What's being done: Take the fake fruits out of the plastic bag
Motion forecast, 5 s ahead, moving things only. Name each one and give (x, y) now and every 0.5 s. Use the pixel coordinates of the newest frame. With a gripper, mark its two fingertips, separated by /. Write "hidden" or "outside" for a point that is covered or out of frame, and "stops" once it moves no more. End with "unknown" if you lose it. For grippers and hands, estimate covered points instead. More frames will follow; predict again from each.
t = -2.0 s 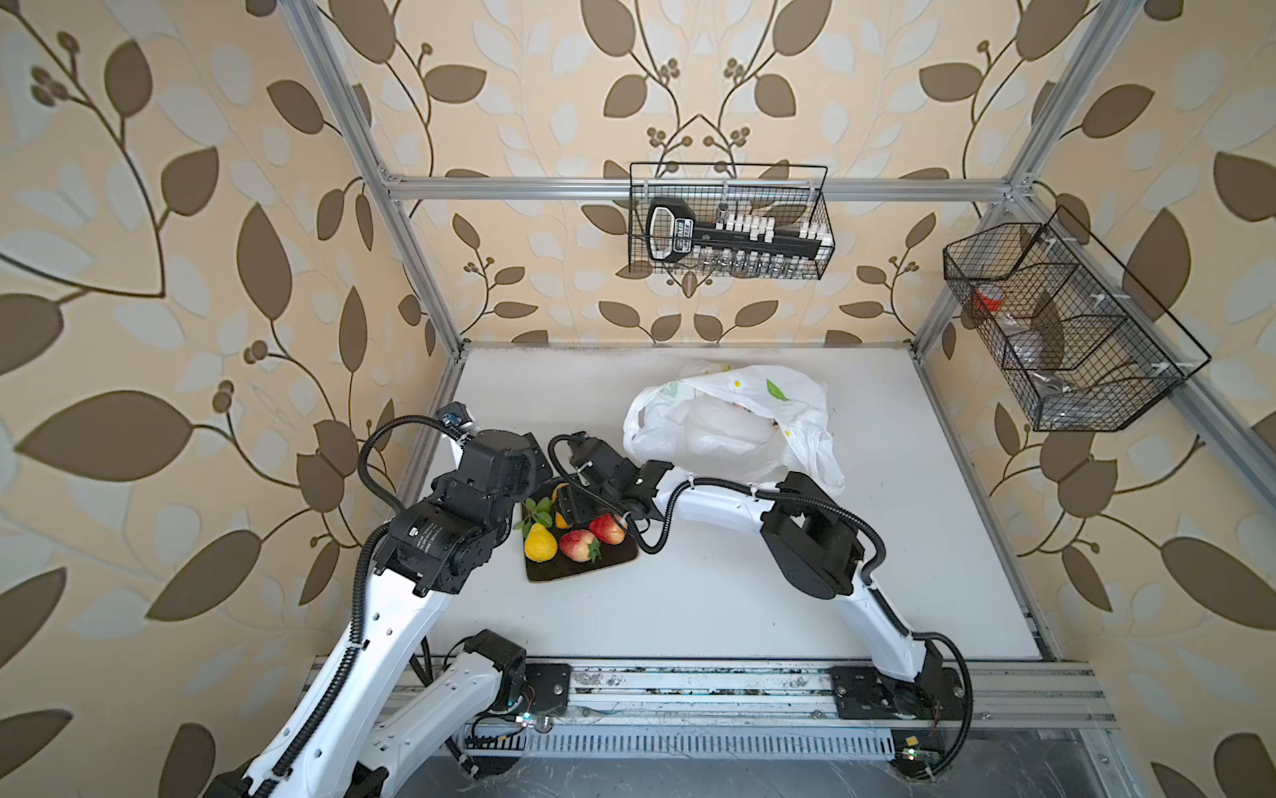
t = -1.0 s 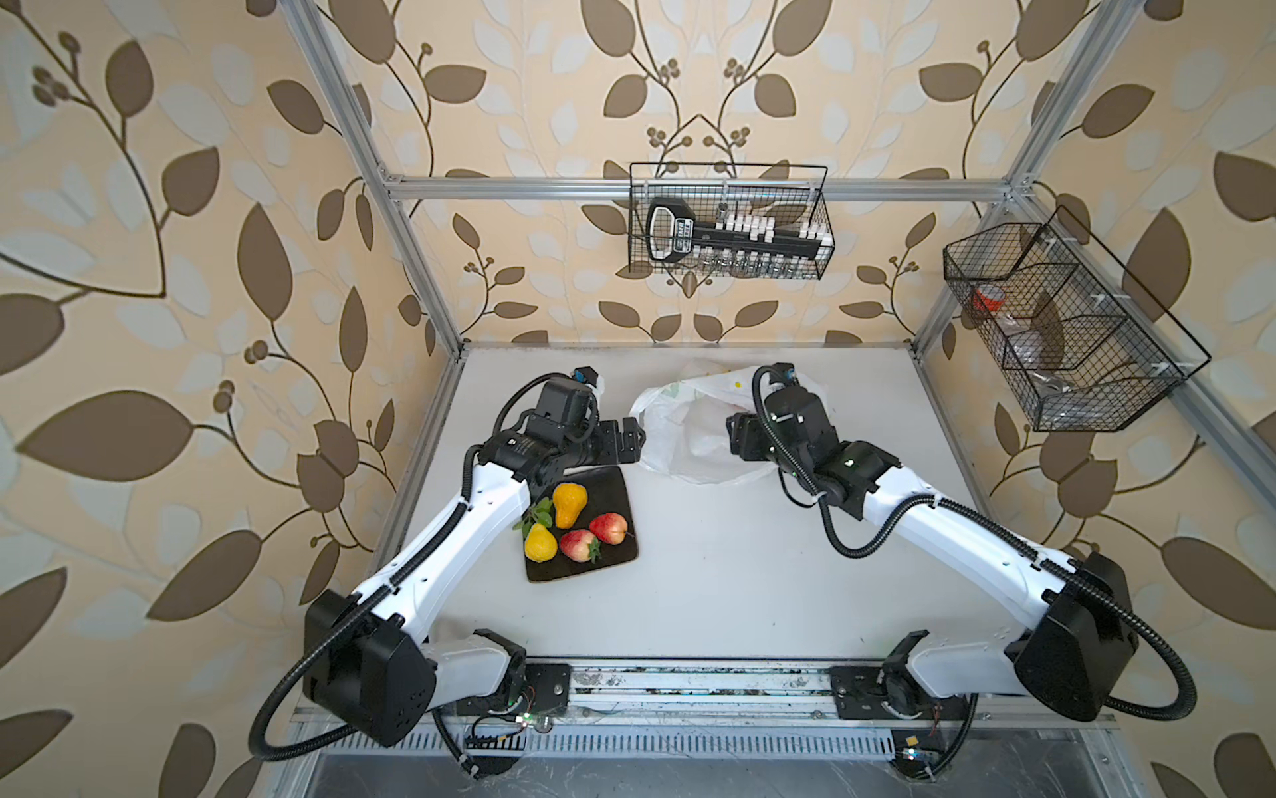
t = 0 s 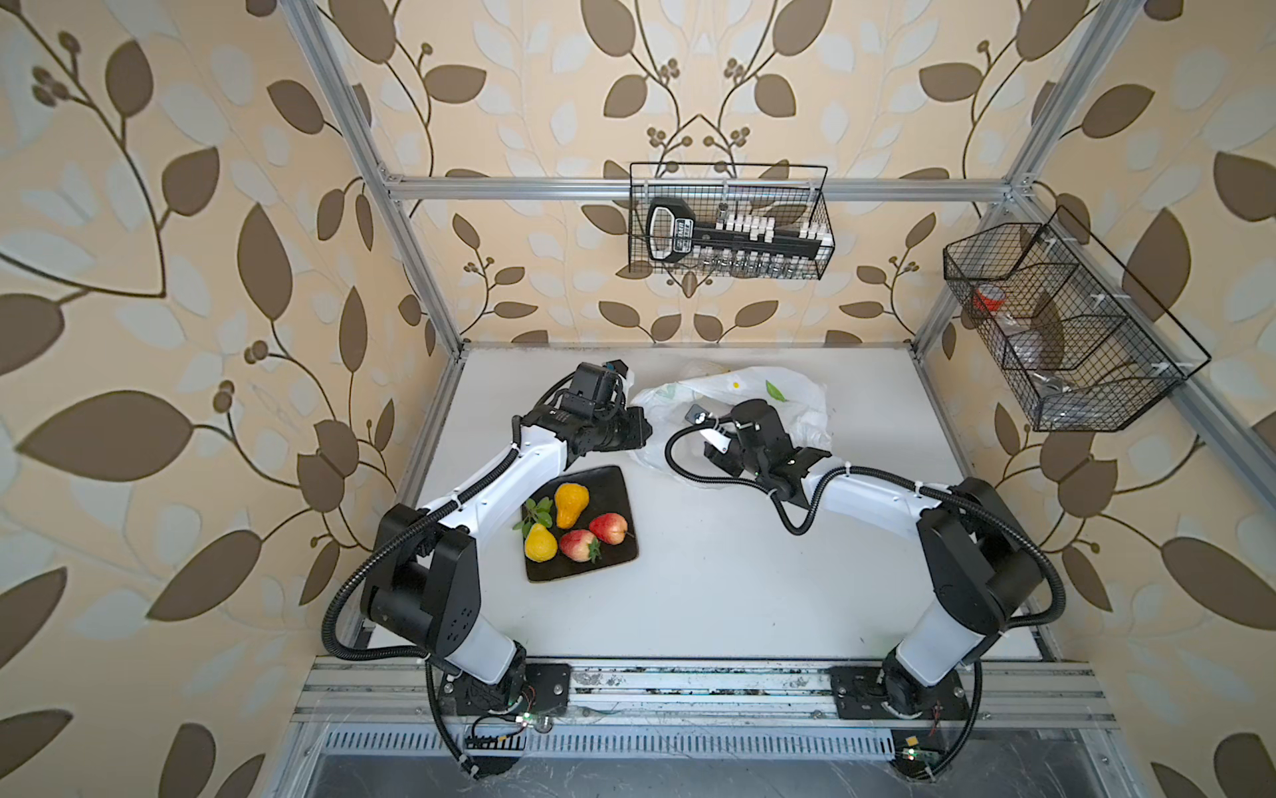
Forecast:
white plastic bag with lemon print: (732, 425) (730, 424) (743, 434) (761, 435) (768, 433) (768, 433) (759, 435) (766, 435) (770, 429) (754, 429) (758, 425)
red-yellow strawberry with green top: hidden hidden (722, 413) (734, 415) (740, 417) (742, 415) (752, 413) hidden (738, 461) (742, 445) (675, 495)
left gripper: (644, 423)/(650, 429) (646, 416)/(652, 422) (675, 442)/(681, 448) (688, 468)/(694, 474) (691, 478)/(697, 484) (686, 475)/(692, 481) (679, 458)/(685, 464) (686, 405)/(692, 411) (690, 387)/(696, 393) (698, 413)/(706, 429) (629, 386)/(652, 386)
right gripper: (706, 455)/(710, 429) (709, 463)/(710, 436) (731, 441)/(739, 416) (737, 432)/(747, 409) (740, 427)/(750, 405) (742, 425)/(750, 405) (745, 431)/(756, 411) (744, 461)/(750, 439) (728, 473)/(744, 451) (730, 457)/(756, 437) (666, 508)/(687, 484)

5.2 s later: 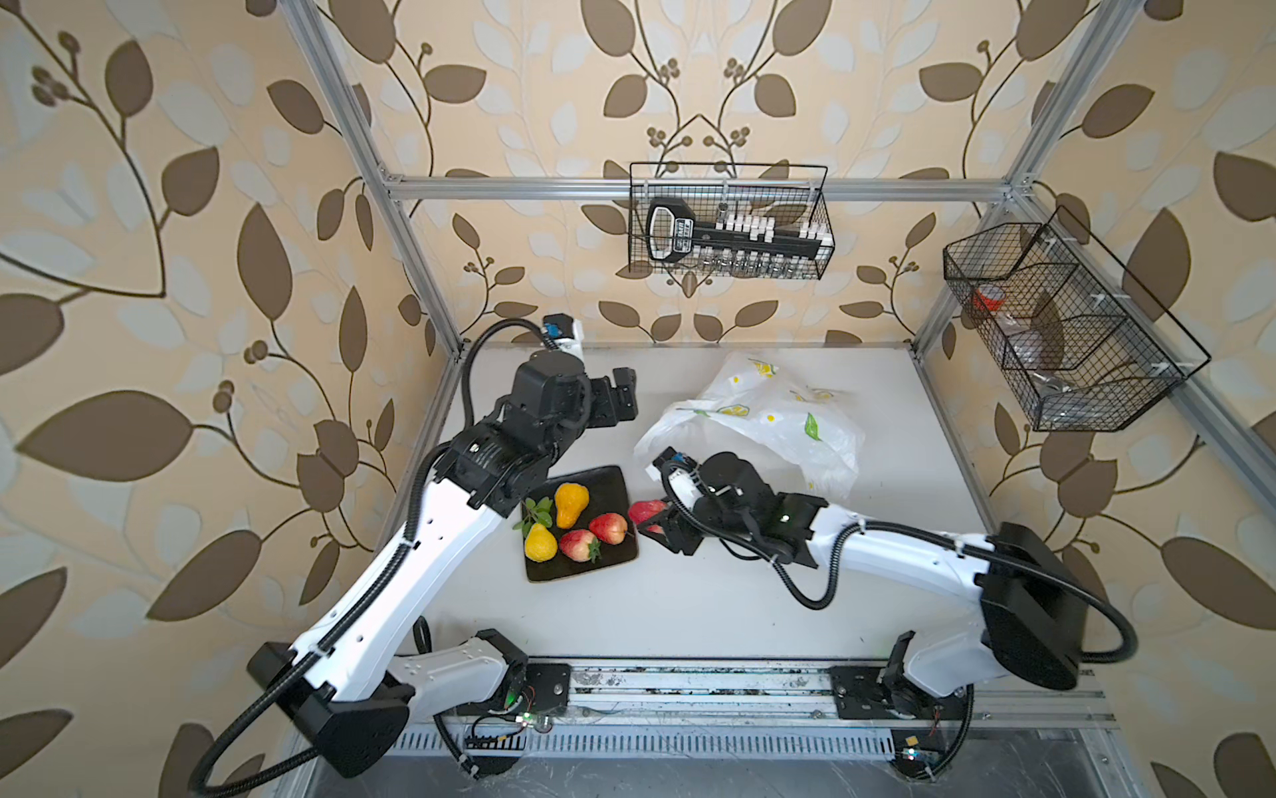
red-yellow strawberry with green top: (648, 515) (610, 486) hidden hidden (608, 493) stops
left gripper: (602, 375)/(630, 369) (535, 429)/(570, 419) (532, 439)/(569, 430) (589, 434)/(615, 438) (660, 429)/(670, 447) (662, 424)/(671, 438) (664, 419)/(672, 429) (666, 434)/(672, 440) (667, 442)/(673, 448) (667, 447)/(673, 453) (670, 461)/(675, 467)
right gripper: (640, 529)/(660, 503) (603, 499)/(616, 476) (593, 498)/(609, 473) (638, 511)/(653, 485) (696, 527)/(710, 501) (712, 523)/(725, 498) (728, 519)/(740, 495) (727, 500)/(744, 477) (726, 501)/(744, 479) (726, 486)/(743, 463) (721, 451)/(739, 429)

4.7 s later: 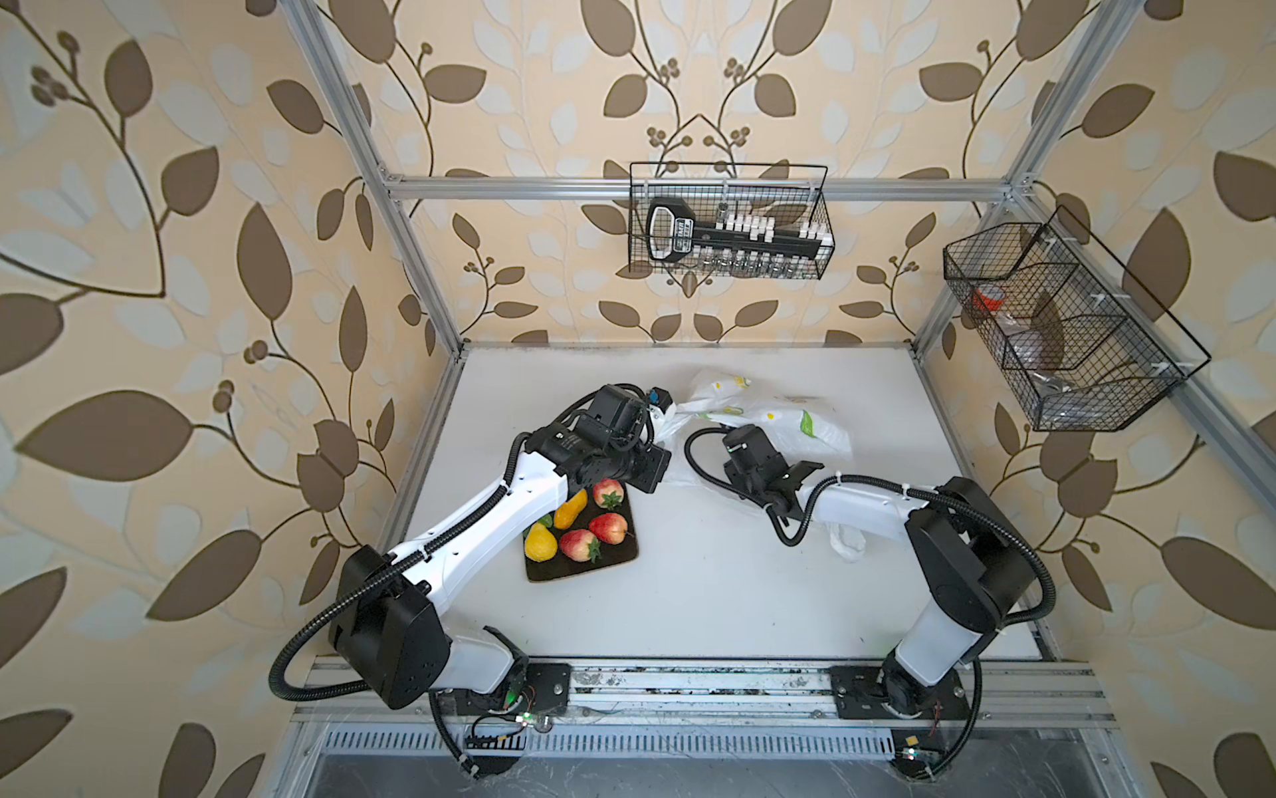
white plastic bag with lemon print: (762, 447) (754, 445) (753, 439) (750, 439) (756, 440) (766, 437) (780, 427) stops
deep red strawberry: hidden hidden (726, 429) hidden hidden hidden (754, 463) (756, 475) (680, 502) (622, 518) (584, 525)
left gripper: (666, 449)/(672, 455) (672, 469)/(678, 475) (682, 475)/(688, 481) (681, 471)/(687, 477) (682, 462)/(688, 467) (692, 445)/(698, 451) (710, 431)/(716, 437) (716, 433)/(726, 443) (619, 423)/(646, 417) (557, 420)/(594, 408) (529, 421)/(568, 409)
right gripper: (726, 475)/(742, 451) (718, 435)/(738, 415) (715, 426)/(735, 411) (713, 431)/(730, 415) (718, 443)/(734, 425) (732, 455)/(744, 433) (742, 465)/(760, 447) (738, 475)/(764, 461) (665, 512)/(688, 489) (609, 529)/(630, 506) (574, 529)/(595, 509)

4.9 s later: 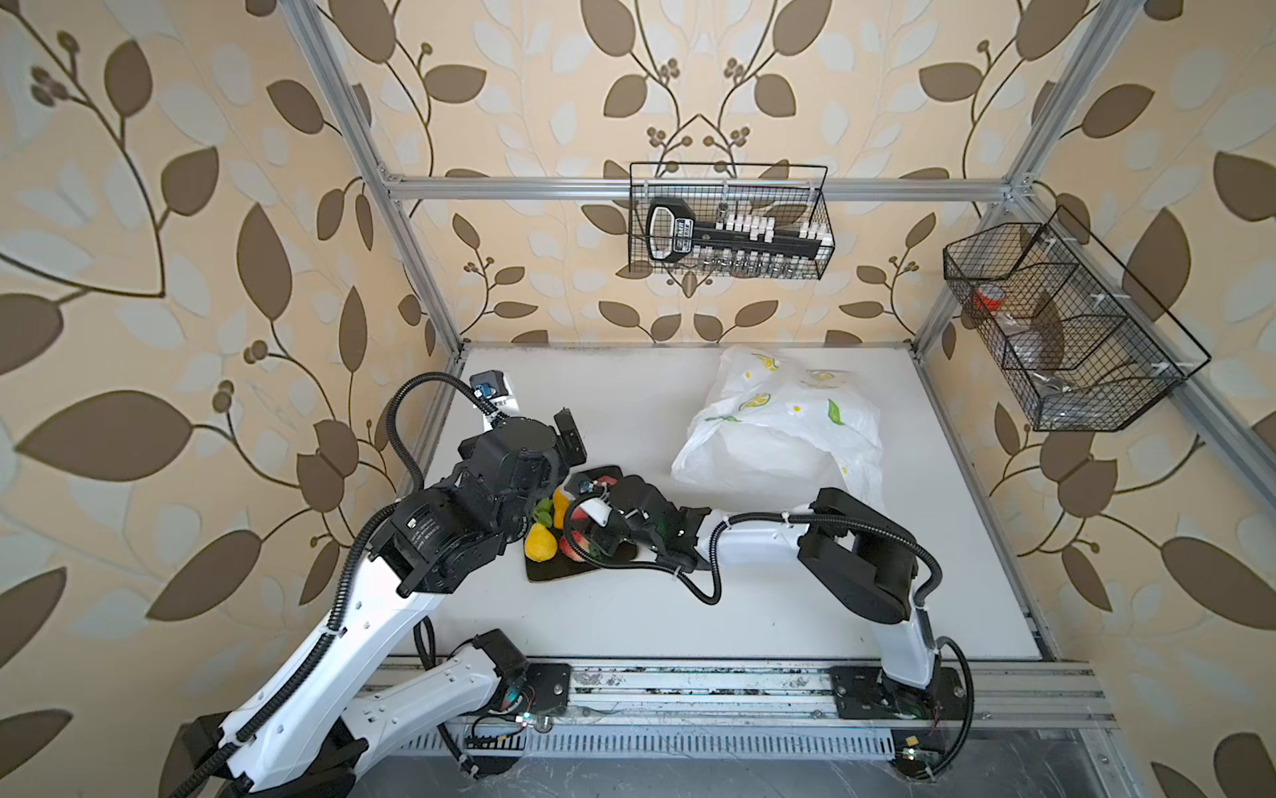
white plastic bag with lemon print: (788, 429) (788, 429) (788, 429) (789, 429) (792, 428) (794, 429) (794, 443) (791, 449) stops
left gripper: (526, 421)/(566, 409) (538, 421)/(575, 410) (594, 430)/(621, 429) (679, 445)/(693, 459) (704, 442)/(712, 454) (708, 443)/(714, 449) (718, 467)/(724, 473) (715, 480)/(721, 486) (712, 494)/(718, 500) (708, 499)/(714, 505) (703, 501)/(709, 507)
right gripper: (572, 533)/(592, 513) (582, 516)/(605, 496) (637, 514)/(652, 491) (721, 524)/(723, 496) (757, 512)/(748, 484) (760, 493)/(748, 459) (744, 481)/(738, 447) (753, 472)/(751, 439) (762, 463)/(765, 431) stops

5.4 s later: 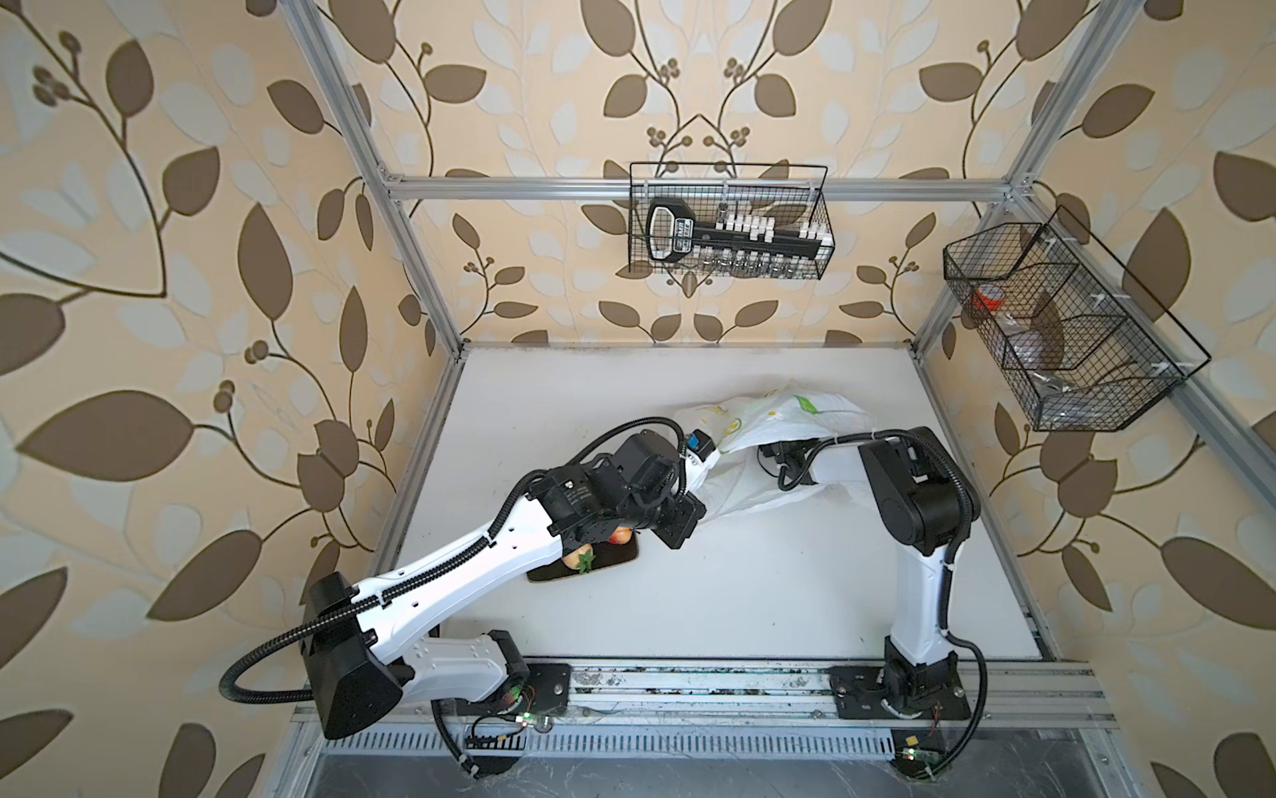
white plastic bag with lemon print: (788, 451) (790, 438) (792, 426) (794, 413) (796, 418) (791, 429) stops
red-orange apple: hidden hidden hidden (750, 473) (726, 498) (669, 507) (564, 521) (560, 529) stops
left gripper: (700, 503)/(706, 509) (705, 473)/(711, 479) (710, 443)/(716, 449) (716, 413)/(722, 419) (696, 415)/(707, 418) (628, 414)/(657, 409) (508, 411)/(550, 401) (490, 423)/(534, 415) (475, 443)/(523, 435) (478, 464)/(530, 457) (482, 480)/(545, 469)
right gripper: (760, 461)/(770, 441) (752, 463)/(767, 446) (744, 465)/(764, 452) (736, 467)/(762, 457) (712, 503)/(738, 485) (654, 517)/(680, 492) (554, 531)/(570, 509) (550, 535)/(566, 513) (624, 506)/(650, 493) (783, 492)/(821, 482) (859, 475)/(912, 471)

